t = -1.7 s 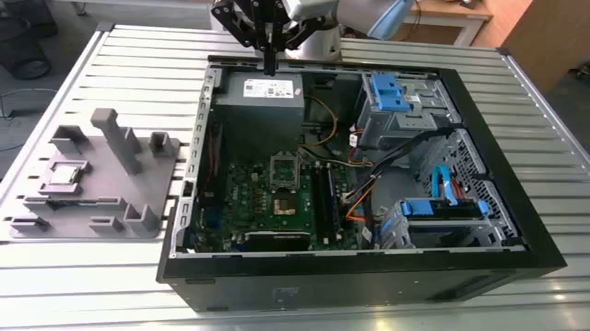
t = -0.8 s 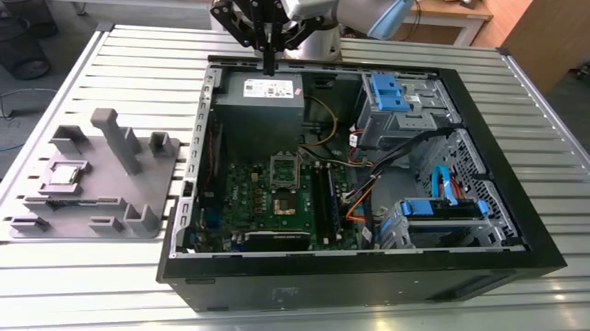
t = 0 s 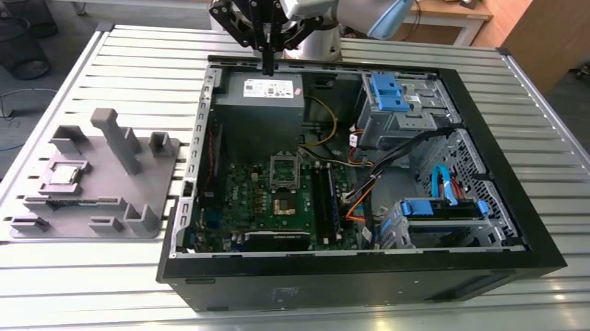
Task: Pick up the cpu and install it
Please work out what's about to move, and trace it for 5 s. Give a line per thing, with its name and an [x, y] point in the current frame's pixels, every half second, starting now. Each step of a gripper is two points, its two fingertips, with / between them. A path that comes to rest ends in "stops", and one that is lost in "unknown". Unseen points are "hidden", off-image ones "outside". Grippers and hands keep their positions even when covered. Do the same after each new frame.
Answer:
gripper: [269, 81]/[268, 81] [268, 81]/[268, 81] [263, 81]/[263, 81] [255, 81]/[255, 81] [248, 81]/[247, 81] [241, 81]/[240, 81] [233, 81]/[233, 81] [225, 81]/[225, 81] [217, 82]/[216, 82] [207, 82]/[207, 82] [198, 82]/[197, 82]

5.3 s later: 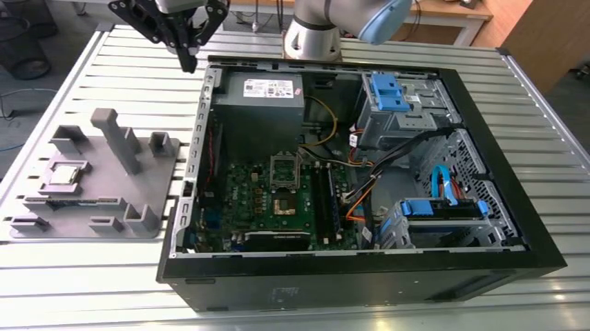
gripper: [193, 82]/[192, 82] [182, 82]/[182, 82] [171, 83]/[171, 83] [159, 83]/[159, 83] [148, 83]/[148, 83] [138, 83]/[138, 83] [130, 84]/[130, 84] [121, 84]/[121, 84] [112, 84]/[111, 84] [103, 84]/[103, 84] [97, 84]/[96, 84]

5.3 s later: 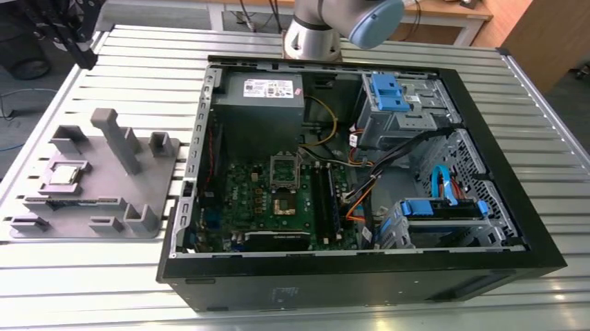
gripper: [93, 84]/[92, 84] [87, 84]/[87, 84] [81, 84]/[81, 84] [80, 84]/[80, 84] [80, 84]/[80, 84] [80, 85]/[79, 85] [74, 87]/[74, 87] [69, 90]/[68, 90] [65, 94]/[64, 94] [63, 99]/[63, 99] [63, 103]/[63, 103]

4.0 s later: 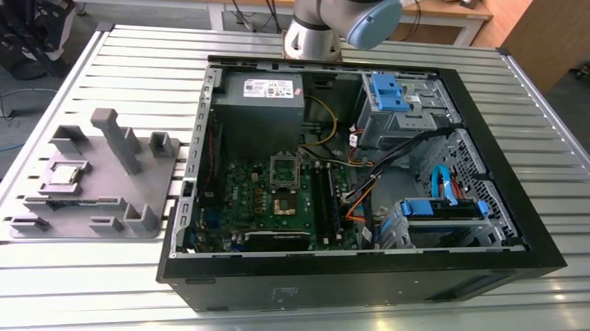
gripper: [65, 94]/[64, 94] [63, 99]/[63, 99] [63, 103]/[63, 103] [63, 107]/[63, 107] [63, 107]/[63, 107] [60, 108]/[59, 108] [58, 109]/[58, 109] [58, 109]/[58, 109] [56, 113]/[56, 113] [56, 119]/[55, 119] [55, 125]/[54, 125]

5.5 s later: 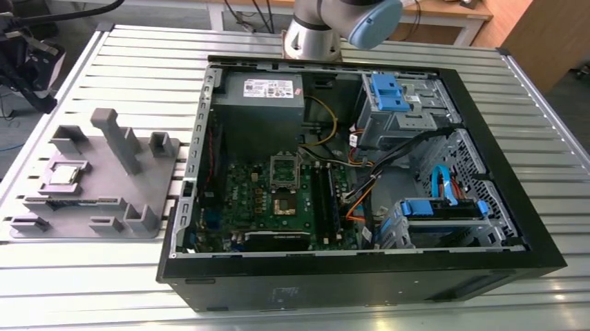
gripper: [53, 130]/[52, 130] [49, 134]/[49, 134] [46, 138]/[46, 138] [45, 142]/[44, 142] [44, 146]/[43, 146] [44, 152]/[44, 152] stops

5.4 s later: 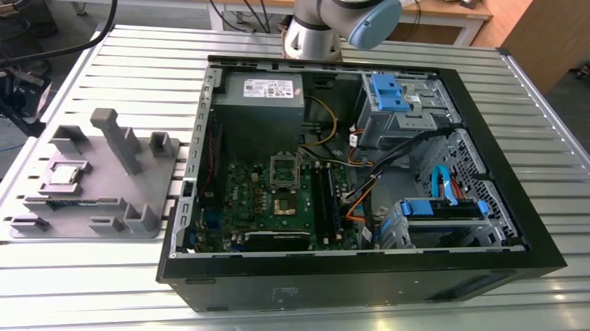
gripper: [41, 155]/[41, 155] [41, 155]/[40, 155] [40, 157]/[40, 157] [40, 160]/[39, 160] [41, 164]/[40, 164] [43, 167]/[43, 167] [45, 170]/[44, 170] [46, 173]/[45, 173] [47, 176]/[46, 176] stops

